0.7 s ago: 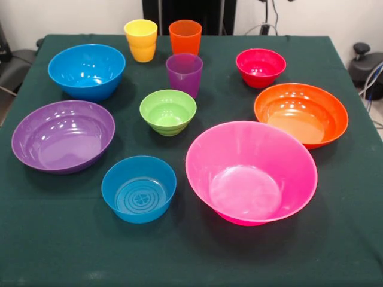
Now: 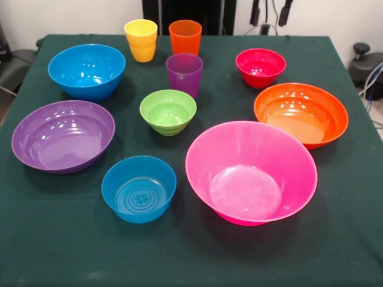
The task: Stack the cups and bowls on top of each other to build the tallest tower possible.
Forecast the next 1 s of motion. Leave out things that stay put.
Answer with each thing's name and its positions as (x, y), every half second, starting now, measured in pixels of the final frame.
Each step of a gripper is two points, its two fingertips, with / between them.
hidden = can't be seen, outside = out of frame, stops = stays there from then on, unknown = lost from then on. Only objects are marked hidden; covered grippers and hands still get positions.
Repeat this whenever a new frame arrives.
robot gripper: (254, 25)/(282, 26) (247, 46)/(275, 47) (246, 55)/(273, 56)

